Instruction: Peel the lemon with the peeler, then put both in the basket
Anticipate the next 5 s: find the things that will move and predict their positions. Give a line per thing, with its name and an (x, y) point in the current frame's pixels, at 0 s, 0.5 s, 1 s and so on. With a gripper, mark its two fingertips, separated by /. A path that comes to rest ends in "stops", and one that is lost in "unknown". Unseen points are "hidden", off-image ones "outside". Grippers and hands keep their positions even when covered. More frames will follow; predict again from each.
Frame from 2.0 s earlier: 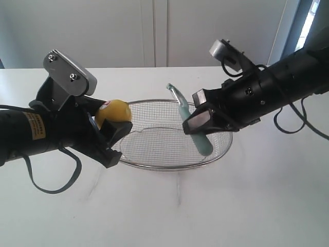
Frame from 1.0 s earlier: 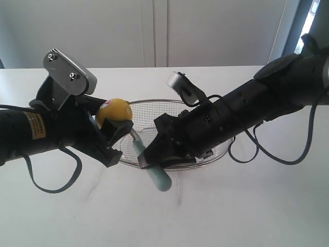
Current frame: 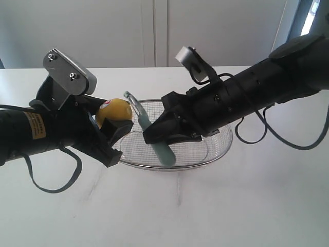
teal peeler: (151, 131) (172, 93) (205, 102) (199, 129) (169, 145) (152, 152) (151, 149) (152, 131) (200, 95) (223, 98) (213, 120)
robot's right gripper: (143, 140)/(152, 143) (167, 99)/(176, 102) (205, 106)/(215, 107) (195, 138)/(204, 141) (161, 154)/(171, 157) (141, 159)/(151, 162) (140, 156)/(150, 158) (144, 141)/(153, 144) (166, 115)/(175, 114) (222, 101)/(233, 102) (204, 131)/(214, 133)

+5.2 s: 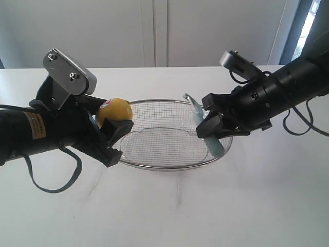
yellow lemon: (114, 114) (114, 114) (114, 114) (114, 114) (114, 114) (114, 114) (114, 114) (108, 125) (106, 128) stops
teal peeler: (205, 127) (170, 149) (157, 149) (153, 152) (150, 152) (150, 130) (180, 100) (201, 72) (200, 92) (199, 105) (199, 117)
robot's left gripper: (107, 107)/(133, 126) (107, 107)/(133, 126) (107, 107)/(133, 126) (107, 107)/(133, 126) (107, 107)/(133, 126) (107, 107)/(133, 126) (107, 107)/(133, 126) (99, 121)/(125, 140) stops
robot's right gripper: (195, 135)/(205, 137) (162, 157)/(172, 159) (148, 156)/(158, 159) (146, 155)/(155, 158) (140, 158)/(149, 160) (142, 139)/(152, 142) (168, 114)/(178, 110) (201, 90)/(211, 83) (197, 107)/(206, 101) (196, 118)/(206, 112) (196, 131)/(205, 125)

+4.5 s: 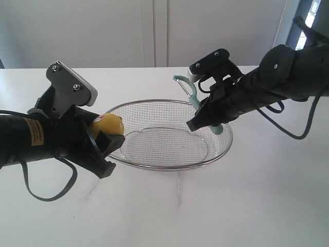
yellow lemon: (106, 128) (106, 128) (106, 128) (106, 128) (106, 128) (106, 128) (108, 126) (108, 125) hidden (125, 147) (127, 146)
teal peeler: (199, 105) (199, 117) (199, 125) (194, 132) (191, 135) (185, 140) (180, 145) stops
robot's left gripper: (98, 121)/(125, 141) (98, 121)/(125, 141) (98, 121)/(124, 141) (98, 121)/(124, 141) (98, 121)/(124, 141) (98, 121)/(124, 141) (99, 121)/(125, 140) (102, 115)/(128, 135) (99, 85)/(126, 103) (126, 129)/(145, 148) (122, 135)/(141, 155)
robot's right gripper: (196, 118)/(206, 112) (196, 131)/(205, 125) (196, 137)/(205, 131) (190, 147)/(198, 141) (189, 148)/(197, 142) (187, 149)/(199, 140) (183, 113)/(196, 104) (250, 65)/(251, 64) (291, 54)/(291, 53) stops

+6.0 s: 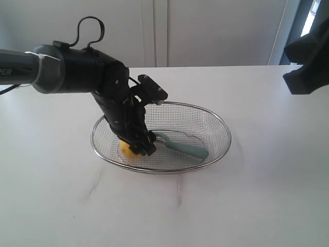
robot's left gripper: (127, 129)/(150, 151) (109, 93)/(133, 110) (81, 87)/(83, 89) (51, 91)/(53, 93) (51, 90)/(53, 91) outside outside outside outside outside outside
robot's right gripper: (291, 54)/(291, 53) (291, 54)/(291, 53) (290, 53)/(290, 53) (306, 35)/(306, 35) (322, 17)/(323, 17) stops

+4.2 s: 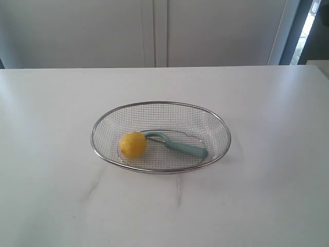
robot's right gripper: (322, 17)/(323, 17) (322, 17)/(322, 17) (322, 17)/(322, 17) (322, 17)/(322, 17) outside outside outside outside outside outside outside

